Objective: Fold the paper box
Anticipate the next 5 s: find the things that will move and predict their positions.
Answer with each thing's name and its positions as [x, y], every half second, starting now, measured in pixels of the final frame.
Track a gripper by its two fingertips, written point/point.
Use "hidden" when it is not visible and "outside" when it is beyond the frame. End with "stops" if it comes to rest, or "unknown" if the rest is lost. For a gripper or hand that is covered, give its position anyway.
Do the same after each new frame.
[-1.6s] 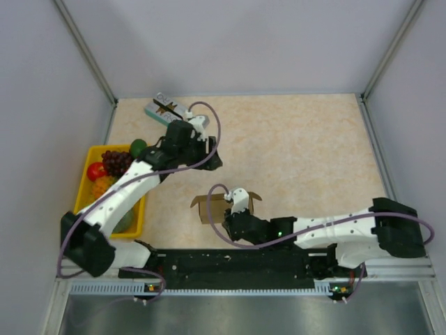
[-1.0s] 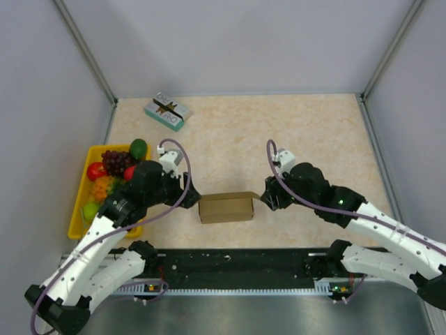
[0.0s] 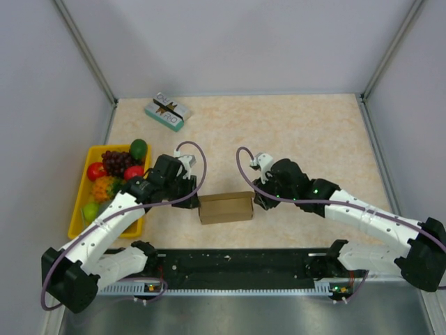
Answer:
robot's left gripper: [193, 204]/[199, 205] [194, 204]/[199, 205] [200, 206]/[200, 206] [200, 206]/[200, 206] [201, 207]/[201, 207] [203, 205]/[203, 205] [203, 205]/[203, 205] [204, 207]/[204, 207] [207, 209]/[207, 209] stops
robot's right gripper: [255, 199]/[260, 195] [256, 195]/[258, 193] [254, 197]/[254, 197] [253, 197]/[253, 197] [253, 198]/[253, 198] [255, 199]/[255, 199] [255, 199]/[255, 199] [255, 200]/[255, 200] [254, 207]/[261, 204] [236, 189]/[248, 184] [206, 196]/[206, 196]

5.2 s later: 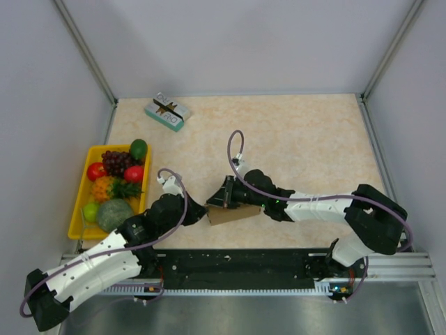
robot's left gripper: [206, 210]/[206, 210] [193, 217]/[204, 215] [195, 206]/[204, 204] [204, 199]/[208, 199] [213, 206]/[214, 205] [216, 210]/[217, 210] [213, 212]/[215, 212] [219, 218]/[220, 217] [214, 212]/[217, 212] [216, 216]/[219, 216] [196, 213]/[214, 210]
robot's right gripper: [207, 201]/[207, 201] [211, 205]/[211, 205] [212, 207]/[212, 207] [226, 196]/[226, 196] [234, 206]/[234, 206] [245, 187]/[246, 187] [253, 197]/[253, 197] [255, 201]/[255, 201] [254, 191]/[254, 191] [248, 207]/[248, 207] [254, 194]/[263, 193]

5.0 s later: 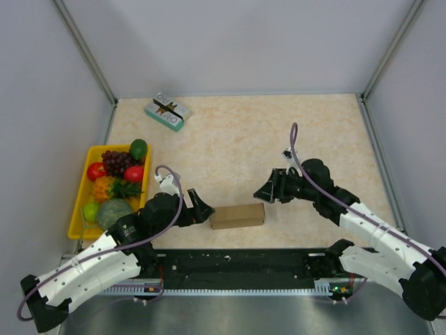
brown cardboard box: [238, 216] [238, 215] [237, 210] [240, 187] [239, 196] [238, 198] [238, 198] [240, 184] [268, 153] [317, 133] [335, 129]
robot's left gripper: [195, 213]/[213, 209] [205, 218]/[217, 217] [210, 218]/[220, 217] [212, 192]/[220, 194] [207, 200]/[224, 203] [181, 200]/[197, 200] [164, 205]/[179, 207] [156, 207]/[171, 211] [169, 207]/[184, 214] [181, 206]/[196, 215] [190, 204]/[205, 213]
robot's right gripper: [254, 194]/[264, 193] [257, 212]/[268, 210] [259, 210]/[262, 209] [261, 188]/[263, 187] [260, 208]/[270, 203] [243, 218]/[255, 200] [241, 212]/[244, 194] [238, 200]/[241, 185] [263, 159]/[272, 150] [309, 140]/[321, 134] [328, 137]/[341, 132]

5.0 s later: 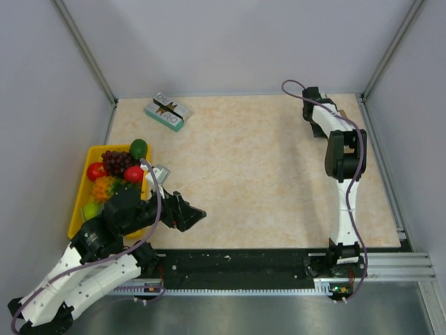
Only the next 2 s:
brown cardboard box: [337, 128] [346, 128] [349, 129] [351, 129] [353, 130]
robot's left gripper: [190, 204]/[205, 212] [190, 202]/[205, 210] [190, 201]/[206, 209] [185, 202]/[200, 209] [174, 203]/[187, 210]
robot's right gripper: [328, 137]/[341, 132] [334, 133]/[348, 129] [337, 132]/[353, 130] [331, 123]/[351, 119] [287, 144]/[311, 143]

